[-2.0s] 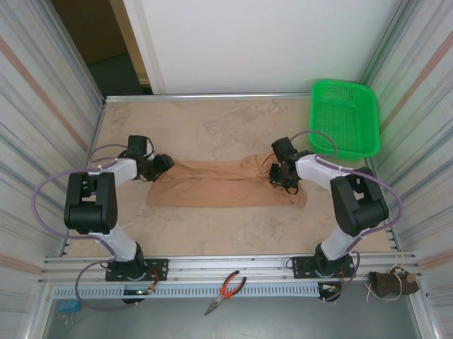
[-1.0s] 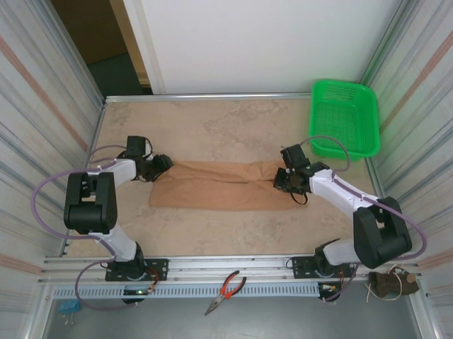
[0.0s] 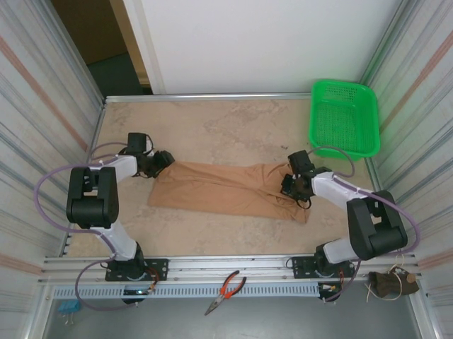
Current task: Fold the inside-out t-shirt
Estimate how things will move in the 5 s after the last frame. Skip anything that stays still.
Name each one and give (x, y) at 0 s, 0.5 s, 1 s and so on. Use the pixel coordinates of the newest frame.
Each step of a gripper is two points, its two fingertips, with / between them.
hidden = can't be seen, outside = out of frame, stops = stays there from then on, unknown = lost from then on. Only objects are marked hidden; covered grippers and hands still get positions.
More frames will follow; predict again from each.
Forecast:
light brown t-shirt: (230, 189) (230, 190) (230, 189) (235, 186) (224, 188) (207, 189) (205, 188) (202, 187) (202, 186) (217, 176) (219, 178)
robot's left gripper: (165, 168)/(173, 161) (165, 169)/(172, 162) (165, 169)/(173, 162) (166, 169)/(175, 162) (159, 158)/(168, 150) (149, 159)/(156, 150) (139, 158)/(145, 148) (170, 177)/(178, 168) (179, 185)/(187, 176) (208, 144)/(217, 138) (198, 149)/(209, 146)
robot's right gripper: (285, 191)/(288, 192) (288, 180)/(305, 189) (287, 187)/(287, 187) (296, 167)/(296, 167) (262, 169)/(262, 169) (205, 162)/(206, 162) (182, 169)/(196, 169) (232, 159)/(245, 162) (236, 167)/(236, 167) (248, 200)/(248, 200) (244, 188)/(257, 192)

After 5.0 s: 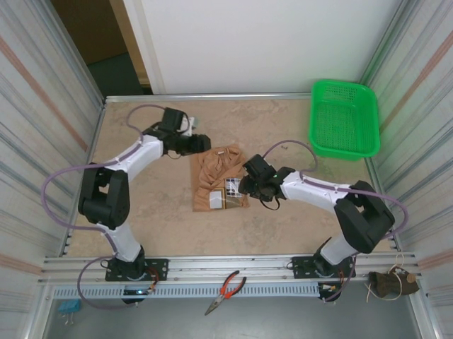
robot's left gripper: (199, 149)/(210, 147) (204, 165)/(215, 166) (210, 165)/(210, 165) (194, 149)/(194, 148) (182, 157)/(191, 152) (202, 149)/(214, 151) (202, 156)/(203, 156) (183, 142)/(183, 141) (182, 144)/(193, 137) (196, 183)/(202, 180) (198, 188)/(200, 187)
robot's right gripper: (244, 188)/(257, 192) (243, 196)/(254, 198) (244, 196)/(254, 198) (245, 196)/(254, 198) (245, 196)/(254, 198) (241, 192)/(253, 194) (237, 192)/(249, 194) (239, 192)/(249, 194) (244, 189)/(255, 190) (227, 154)/(236, 153) (216, 158)/(225, 155)

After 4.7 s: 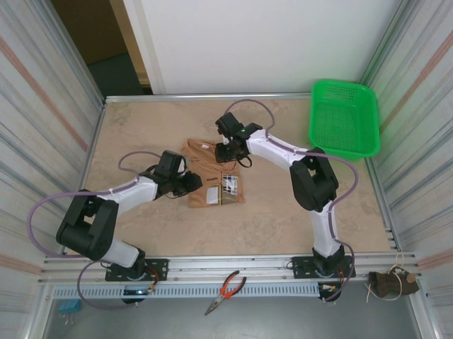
robot's left gripper: (197, 186)/(201, 184) (198, 188)/(199, 188) (199, 191)/(199, 190) (199, 190)/(200, 190) (193, 145)/(201, 142) (195, 142)/(204, 143) (196, 138)/(203, 139) (199, 133)/(199, 133) (183, 130)/(193, 129) (174, 158)/(189, 155) (188, 185)/(200, 182)
robot's right gripper: (220, 158)/(229, 156) (222, 159)/(227, 157) (230, 140)/(230, 139) (231, 127)/(238, 129) (239, 153)/(246, 155) (227, 185)/(230, 185) (228, 187)/(231, 188) (229, 187)/(231, 188) (229, 187)/(231, 188) (232, 177)/(240, 178) (238, 188)/(247, 190)

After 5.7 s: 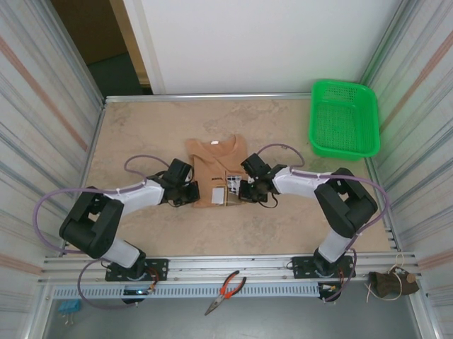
light brown t-shirt: (219, 172) (214, 184) (214, 184) (214, 185) (214, 181) (218, 155) (221, 131) (222, 178) (222, 174) stops
robot's left gripper: (198, 197)/(198, 197) (180, 192)/(193, 188) (184, 154)/(198, 150) (186, 159)/(200, 156) (198, 158)/(198, 158) (199, 119)/(200, 119) (197, 123)/(197, 123) (199, 163)/(199, 162) (199, 167)/(200, 166) (190, 150)/(202, 147) (202, 172)/(212, 168)
robot's right gripper: (242, 198)/(242, 198) (246, 187)/(259, 189) (241, 155)/(256, 159) (231, 158)/(245, 161) (228, 159)/(229, 159) (232, 125)/(233, 125) (239, 123)/(240, 123) (238, 161)/(238, 161) (236, 160)/(241, 161) (243, 146)/(248, 147) (240, 161)/(241, 162)

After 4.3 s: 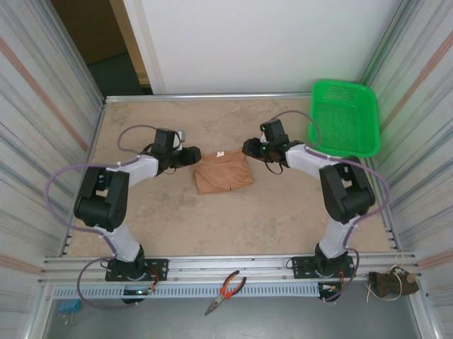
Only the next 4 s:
light brown t-shirt: (222, 171) (222, 171) (223, 171) (212, 161) (201, 152) (186, 143) (170, 141) stops
robot's left gripper: (190, 158)/(200, 156) (202, 166)/(213, 163) (198, 162)/(210, 158) (188, 171)/(201, 166) (208, 168)/(209, 168) (169, 131)/(170, 130) (142, 128)/(161, 124) (123, 151)/(149, 148) (135, 164)/(159, 164)
robot's right gripper: (244, 149)/(253, 152) (235, 156)/(236, 156) (241, 155)/(243, 155) (238, 167)/(240, 167) (239, 169)/(240, 170) (256, 150)/(265, 154) (286, 157)/(308, 167) (314, 159)/(339, 167) (307, 160)/(331, 164)

